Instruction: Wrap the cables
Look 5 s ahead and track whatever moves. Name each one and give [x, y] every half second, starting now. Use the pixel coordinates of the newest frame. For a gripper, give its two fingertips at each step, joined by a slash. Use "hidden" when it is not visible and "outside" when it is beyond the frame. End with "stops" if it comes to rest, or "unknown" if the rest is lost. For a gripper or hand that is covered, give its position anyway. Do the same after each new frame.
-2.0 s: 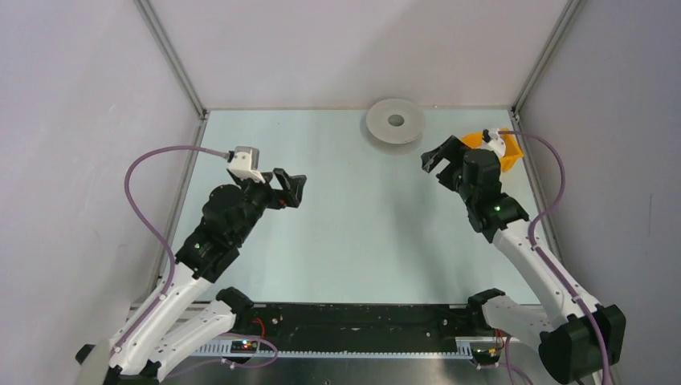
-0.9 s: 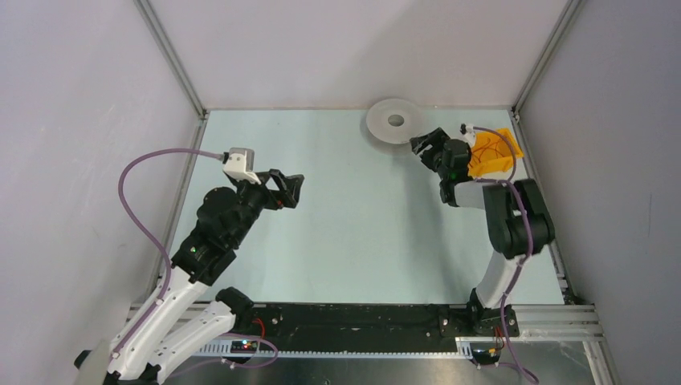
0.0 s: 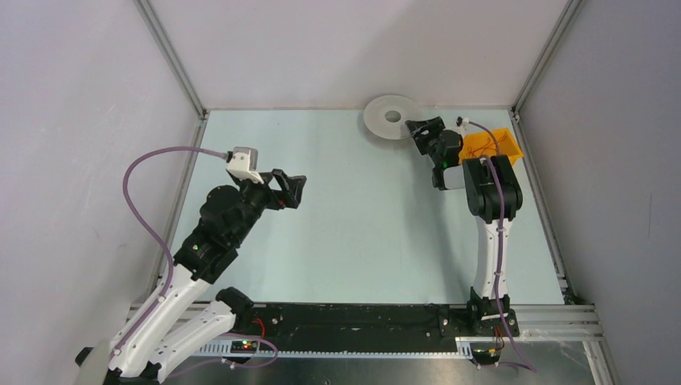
white spool with black core: [392, 121] [389, 119] [392, 123] [392, 148] [374, 191] [365, 230] [364, 234] [365, 235] [356, 226] [326, 209] [312, 211]
robot's left gripper: [273, 173]/[303, 176] [275, 173]/[305, 176] [277, 174]/[307, 178] [281, 175]/[311, 180] [315, 173]/[335, 190] [324, 175]/[336, 196] [338, 193]/[344, 212] [347, 214]/[349, 220] [342, 209]/[342, 209] [303, 195]/[303, 195] [296, 198]/[296, 198]
robot's right gripper: [407, 122]/[413, 133] [407, 126]/[408, 129] [412, 128]/[412, 128] [411, 146]/[411, 146] [398, 188]/[398, 188] [386, 228]/[386, 228] [383, 235]/[383, 235] [381, 238]/[381, 238] [382, 231]/[384, 214] [423, 149]/[436, 145] [474, 134]/[488, 138]

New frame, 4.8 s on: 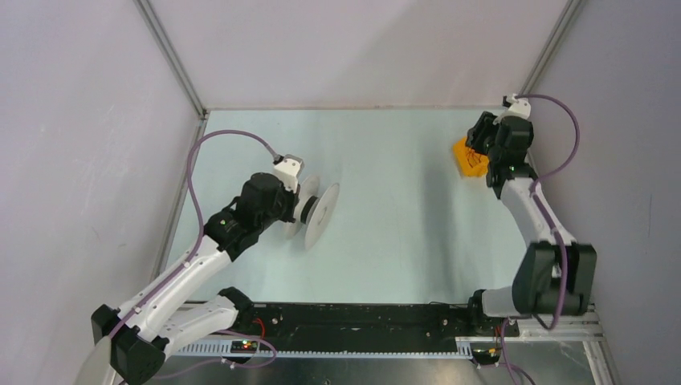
thin red cable: [485, 152] [484, 152] [484, 151] [485, 140] [472, 123] [448, 110] [429, 163] [445, 216] [450, 230] stops
robot's right gripper: [470, 132]/[484, 136] [468, 144]/[480, 147] [471, 149]/[471, 149] [493, 93]/[493, 93] [489, 58]/[489, 58] [460, 36]/[460, 36] [454, 97]/[454, 97] [487, 167]/[496, 173] [437, 177]/[450, 180] [396, 207]/[406, 205] [383, 194]/[388, 187]

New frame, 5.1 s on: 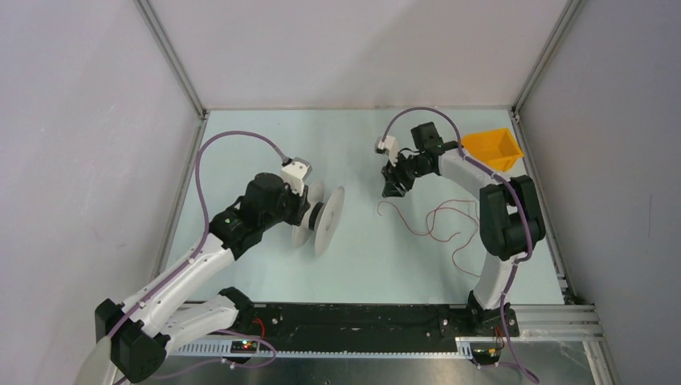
white spool with black core: [318, 217] [320, 218] [323, 220] [329, 224] [331, 223] [333, 222] [329, 227] [324, 230] [324, 228] [324, 230] [322, 234]
thin red cable: [449, 231] [449, 231] [447, 228] [443, 221] [428, 221] [411, 218] [404, 222] [401, 223] [402, 223] [400, 227] [399, 229]
robot's left gripper: [304, 202]/[309, 205] [305, 202]/[310, 205] [309, 204]/[310, 204] [317, 209]/[317, 209] [313, 204]/[319, 208] [312, 202]/[318, 204] [298, 196]/[306, 198] [310, 204]/[315, 206] [313, 207]/[316, 208] [299, 197]/[308, 200] [304, 201]/[315, 205]
robot's right gripper: [383, 195]/[387, 186] [387, 209]/[387, 199] [384, 205]/[384, 205] [385, 177]/[385, 177] [364, 170]/[364, 170] [339, 166]/[339, 166] [328, 182]/[328, 182] [328, 180]/[328, 180] [330, 180]/[330, 180] [322, 193]/[322, 193] [323, 196]/[323, 196]

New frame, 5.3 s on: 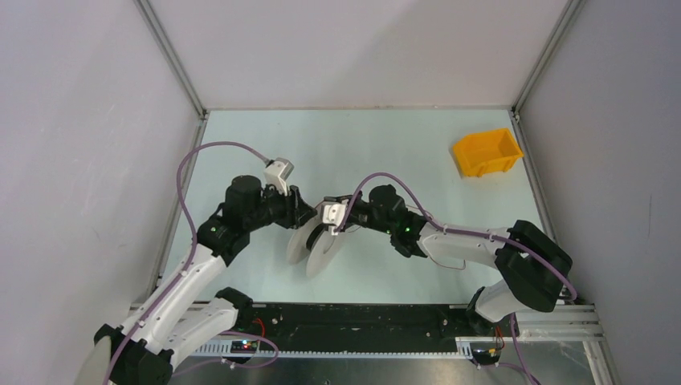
white spool with black core: [318, 238] [316, 239] [322, 227] [333, 212] [332, 210] [331, 212] [329, 215] [323, 219] [317, 223] stops
thin red cable: [398, 230] [401, 226] [407, 221] [409, 221] [409, 221] [404, 223] [399, 224] stops
robot's left gripper: [306, 207]/[316, 211] [307, 207]/[311, 209] [323, 199]/[323, 199] [332, 187]/[333, 188] [324, 180]/[333, 184] [304, 176]/[315, 179] [311, 185]/[322, 189] [316, 188]/[322, 191] stops
robot's right gripper: [324, 199]/[324, 199] [330, 193]/[330, 193] [354, 163]/[354, 163] [365, 168]/[365, 168] [361, 168]/[361, 168] [342, 173]/[342, 173] [335, 179]/[335, 179] [332, 184]/[332, 184] [331, 186]/[331, 186] stops

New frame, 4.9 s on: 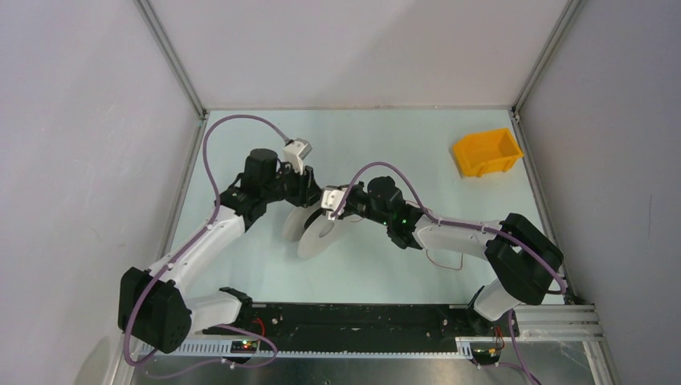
white spool with black core: [317, 223] [315, 225] [313, 225] [303, 212] [297, 205] [296, 202] [297, 195] [299, 186] [289, 173] [289, 183] [290, 195]
thin red cable: [394, 227] [393, 227] [393, 226] [389, 221] [384, 219] [378, 219] [367, 219] [357, 221] [344, 223] [336, 223] [329, 223]
robot's left gripper: [317, 190]/[325, 194] [318, 196]/[319, 197] [316, 197]/[316, 197] [294, 183]/[294, 183] [287, 180]/[287, 180] [280, 178]/[280, 178] [274, 169]/[274, 169] [272, 162]/[272, 162] [260, 151]/[260, 151] [259, 156]/[259, 156] [271, 173]/[271, 173]
robot's right gripper: [327, 188]/[327, 188] [327, 189]/[327, 189] [326, 189]/[326, 187] [348, 180]/[353, 167] [355, 194]/[360, 180] [345, 203]/[350, 189] [335, 216]/[337, 203] [323, 225]/[323, 224] [325, 239]/[325, 239] [311, 245]/[311, 245] [315, 221]/[315, 221]

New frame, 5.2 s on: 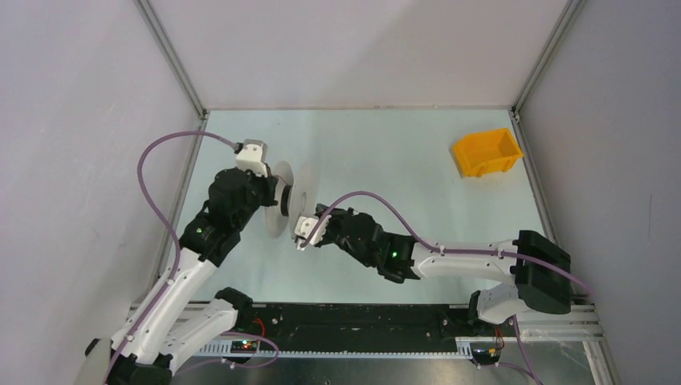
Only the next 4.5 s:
white spool with black core: [291, 201] [294, 214] [303, 214] [314, 211] [315, 204] [313, 195] [313, 186] [305, 168] [285, 140] [284, 170]
thin red cable: [326, 223] [330, 224] [337, 221] [342, 220] [342, 221] [339, 223] [337, 222] [329, 217] [309, 215] [305, 224]
robot's left gripper: [276, 177]/[276, 177] [287, 188]/[287, 188] [295, 189]/[295, 189] [303, 182]/[303, 182] [301, 177]/[301, 177] [292, 166]/[292, 166] [288, 160]/[288, 160] [275, 146]/[275, 146] [249, 122]/[249, 122] [268, 149]/[268, 149]
robot's right gripper: [318, 206]/[318, 205] [318, 174]/[319, 173] [342, 170]/[342, 169] [353, 194]/[357, 189] [341, 214]/[346, 205] [334, 218]/[339, 209] [326, 228]/[331, 217] [320, 229]/[321, 228] [306, 246]/[306, 246] [303, 238]/[303, 238]

